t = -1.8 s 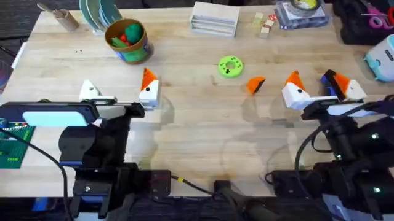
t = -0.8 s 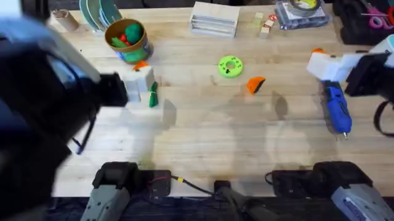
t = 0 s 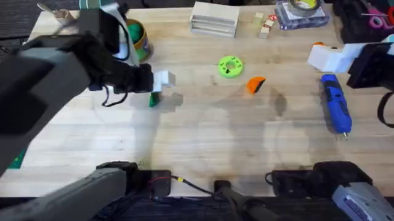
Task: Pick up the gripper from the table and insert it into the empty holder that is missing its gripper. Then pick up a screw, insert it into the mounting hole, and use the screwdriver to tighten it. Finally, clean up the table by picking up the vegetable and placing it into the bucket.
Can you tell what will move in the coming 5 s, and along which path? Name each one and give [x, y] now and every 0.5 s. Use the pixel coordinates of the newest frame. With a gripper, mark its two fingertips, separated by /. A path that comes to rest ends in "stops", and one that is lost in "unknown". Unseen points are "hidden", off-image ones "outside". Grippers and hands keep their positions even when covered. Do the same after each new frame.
left gripper: [118, 81]/[163, 83] [106, 74]/[155, 76] [56, 49]/[136, 41] [59, 68]/[140, 60] [76, 74]/[150, 68] [94, 73]/[159, 69] [111, 73]/[168, 71] [116, 78]/[171, 76] [116, 78]/[171, 76] [122, 78]/[175, 80] [150, 79]/[198, 101]

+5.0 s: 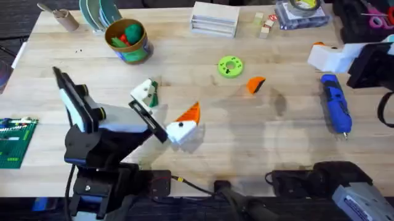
orange gripper finger piece: [255, 85] [255, 85] [255, 85] [255, 84] [255, 84] [254, 83] [243, 85] [229, 87] [206, 90] [185, 102] [177, 100]
left gripper: [150, 79]/[198, 101] [167, 87]/[208, 122] stops
right gripper: [318, 42]/[351, 47] [314, 45]/[345, 50] [260, 78]/[282, 78] [249, 84]/[266, 83] [249, 83]/[262, 83] [249, 81]/[257, 83] [242, 82]/[248, 85] [234, 83]/[237, 87] [212, 83]/[215, 88] [189, 92]/[193, 98] [181, 89]/[186, 96]

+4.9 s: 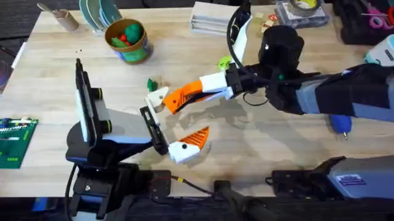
orange gripper finger piece: [177, 101] [174, 99] [167, 97] [163, 95] [160, 94] [158, 93] [158, 93] [158, 93] [162, 95] [170, 100] [178, 104]
left gripper: [169, 87]/[209, 126] [166, 85]/[207, 122] [162, 83]/[205, 118] [159, 82]/[204, 116] [157, 81]/[202, 114] [155, 81]/[201, 111] [155, 81]/[201, 112] [155, 81]/[201, 112] [164, 86]/[203, 118] [179, 94]/[207, 128] [195, 103]/[211, 139]
right gripper: [182, 90]/[187, 96] [178, 88]/[182, 95] [166, 87]/[170, 94] [161, 86]/[165, 93] [159, 86]/[162, 92] [156, 85]/[160, 91] [157, 84]/[160, 91] [156, 84]/[160, 91] [158, 86]/[163, 93] [163, 90]/[169, 96] [167, 93]/[175, 99]

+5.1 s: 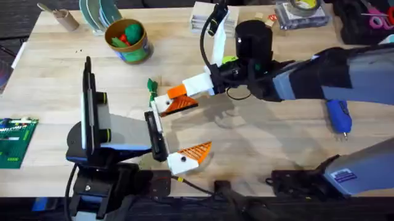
right gripper: [168, 94]/[176, 99] [185, 62]/[192, 68] [209, 45]/[218, 50] [239, 38]/[250, 42] [244, 47]/[254, 49] [239, 60]/[247, 60] [228, 73]/[236, 69] [221, 77]/[230, 71] [222, 75]/[230, 70] [224, 74]/[230, 70] [226, 73]/[230, 70]

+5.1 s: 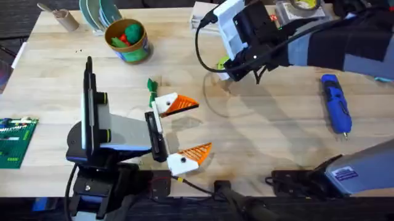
right gripper: [226, 73]/[230, 70] [227, 73]/[230, 70] [229, 72]/[232, 70] [229, 65]/[232, 63] [224, 54]/[228, 52] [198, 62]/[202, 60] [176, 82]/[180, 80] [167, 97]/[171, 95] [165, 101]/[169, 99] [165, 104]/[170, 101] [164, 97]/[170, 92]

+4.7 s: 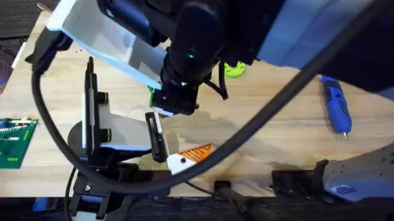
orange gripper finger piece: [180, 105] [180, 105] [180, 106] [183, 114] [188, 123] stops
small black screw: hidden hidden [169, 104] [171, 112] [174, 123] stops
left gripper: [199, 106]/[212, 143] [199, 106]/[212, 143] [200, 107]/[212, 142] [202, 113]/[209, 134] [205, 123]/[206, 125] stops
right gripper: [166, 106]/[171, 102] [163, 91]/[170, 85] [167, 69]/[177, 62] [197, 28]/[209, 23] outside [349, 57]/[382, 65] [331, 78]/[360, 85] [325, 85]/[356, 89] [319, 93]/[351, 94] [318, 95]/[349, 95] [321, 95]/[349, 96]

